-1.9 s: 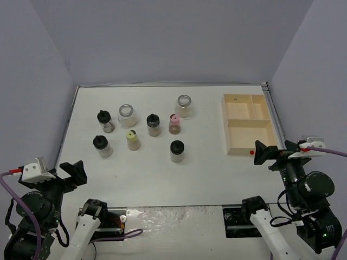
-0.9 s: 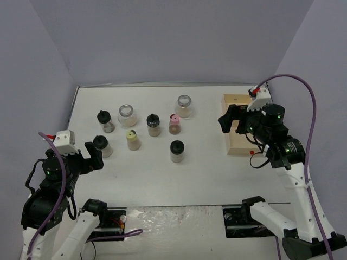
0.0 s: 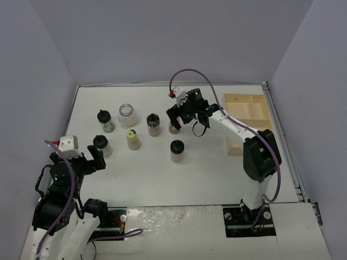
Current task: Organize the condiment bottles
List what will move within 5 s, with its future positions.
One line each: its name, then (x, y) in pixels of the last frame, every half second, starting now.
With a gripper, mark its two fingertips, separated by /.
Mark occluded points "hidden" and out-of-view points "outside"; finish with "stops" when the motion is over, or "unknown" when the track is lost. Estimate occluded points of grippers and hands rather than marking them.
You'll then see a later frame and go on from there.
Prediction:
pink-capped spice bottle: (175, 124) (175, 124) (190, 113) (245, 78) (260, 90) (263, 97) (261, 101) hidden hidden (260, 103) (260, 103)
robot's left gripper: (79, 156)/(101, 152) (80, 156)/(103, 151) (81, 156)/(103, 151) (81, 156)/(103, 152) (81, 156)/(104, 152) (82, 156)/(104, 152) (82, 156)/(104, 152) (83, 156)/(105, 152) (86, 154)/(108, 152) (104, 139)/(124, 139) (120, 135)/(138, 136)
robot's right gripper: (171, 124)/(183, 113) (168, 123)/(175, 116) (177, 116)/(182, 111) (247, 70)/(256, 68) (260, 88)/(268, 88) (261, 89)/(268, 90) (257, 95)/(264, 95) (251, 96)/(265, 98) (223, 77)/(242, 75) (203, 127)/(220, 120) (210, 140)/(226, 132)

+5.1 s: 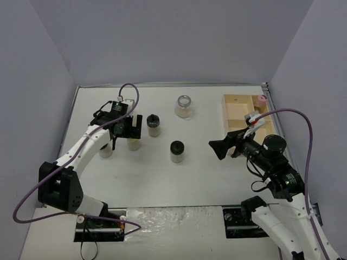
yellow-capped spice bottle: (133, 140) (134, 140) (156, 130) (184, 120) (200, 136) (202, 141) (202, 141) (202, 141) (202, 141) (202, 141) (205, 140)
robot's left gripper: (121, 134)/(139, 135) (129, 136)/(139, 137) (148, 131)/(156, 133) (179, 113)/(186, 117) (201, 132)/(207, 137) (199, 132)/(211, 142) (181, 115)/(198, 123) (110, 124)/(133, 125) (84, 150)/(107, 147) stops
robot's right gripper: (210, 142)/(226, 134) (212, 147)/(228, 138) (213, 148)/(229, 140) (219, 151)/(236, 142) (228, 159)/(245, 150) (227, 158)/(245, 150) (221, 147)/(240, 141) (206, 133)/(224, 130) (195, 135)/(212, 131) (195, 138)/(209, 135) (202, 136)/(210, 135)

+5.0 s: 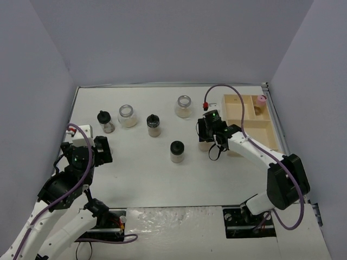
yellow-capped spice bottle: (205, 140) (259, 97) (267, 102) (263, 110) (262, 113) (262, 113) (262, 113) (262, 113) (262, 113) (262, 113) hidden
black-capped bottle of white powder: (177, 151) (177, 151) (177, 151) (177, 151) (177, 151) (177, 151) (177, 151) (177, 151) (177, 151) (181, 150) (222, 95)
robot's right gripper: (202, 136)/(210, 135) (256, 92)/(264, 95) (267, 97)/(274, 100) (262, 103)/(269, 106) (257, 103)/(271, 109) (212, 109)/(231, 108) (178, 152)/(193, 140) (172, 155)/(185, 143) (170, 151)/(179, 143) (172, 150)/(180, 143) (205, 101)/(216, 99)

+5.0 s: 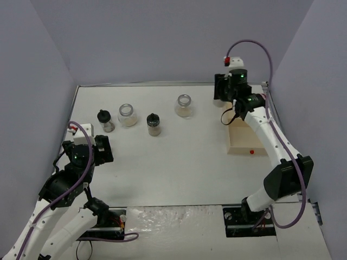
black-capped bottle of white powder: (222, 95) (239, 94) (242, 98) (243, 100) stops
black-capped bottle of tan spice: (153, 125) (153, 125) (153, 125) (153, 125) (153, 125) (153, 125) (153, 125) (153, 125) (153, 125) (153, 125) (166, 116)
robot's right gripper: (216, 92)/(227, 91) (238, 85)/(249, 87) (239, 91)/(249, 92) (239, 93)/(249, 94) (243, 93)/(252, 95) (239, 88)/(256, 92) (201, 84)/(220, 79) (157, 135)/(167, 121) (147, 130)/(156, 116) (146, 128)/(154, 117) (148, 124)/(154, 117)

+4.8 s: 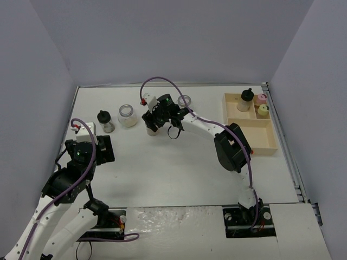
black-capped bottle of tan spice: (152, 125) (187, 102) (231, 84) (233, 91) (231, 98) stops
robot's left gripper: (86, 150)/(109, 148) (87, 150)/(109, 148) (86, 150)/(109, 148) (86, 150)/(109, 148) (86, 150)/(109, 148) (87, 150)/(110, 148) (88, 150)/(110, 148) (88, 150)/(111, 148) (89, 151)/(111, 147) (87, 148)/(106, 141) (93, 143)/(111, 138)
robot's right gripper: (147, 126)/(153, 117) (155, 124)/(162, 117) (224, 81)/(236, 79) (230, 94)/(241, 94) (229, 96)/(239, 97) (227, 96)/(237, 97) (227, 95)/(237, 96) (226, 93)/(242, 95) (230, 98)/(249, 101) (224, 130)/(241, 129) (222, 136)/(239, 134)

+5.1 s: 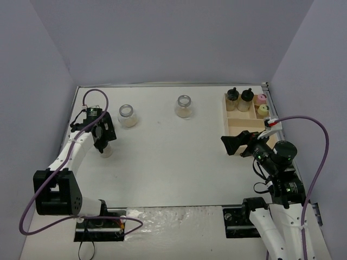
black-capped bottle of white powder: (102, 146) (114, 144) (159, 137) (172, 140) (173, 141) (173, 141) (173, 141) (175, 139) (187, 128) (220, 111) (241, 103)
robot's left gripper: (93, 144)/(110, 139) (105, 142)/(115, 140) (157, 129)/(167, 131) (171, 136)/(181, 139) (165, 128)/(183, 133) (120, 120)/(141, 120) (88, 145)/(110, 142) stops
robot's right gripper: (222, 137)/(239, 135) (223, 141)/(240, 138) (223, 145)/(240, 141) (223, 147)/(240, 144) (219, 146)/(236, 141) (191, 138)/(206, 132) (170, 147)/(184, 135) (167, 144)/(177, 134) (174, 137)/(182, 130) (231, 95)/(243, 96) (238, 100)/(248, 102)

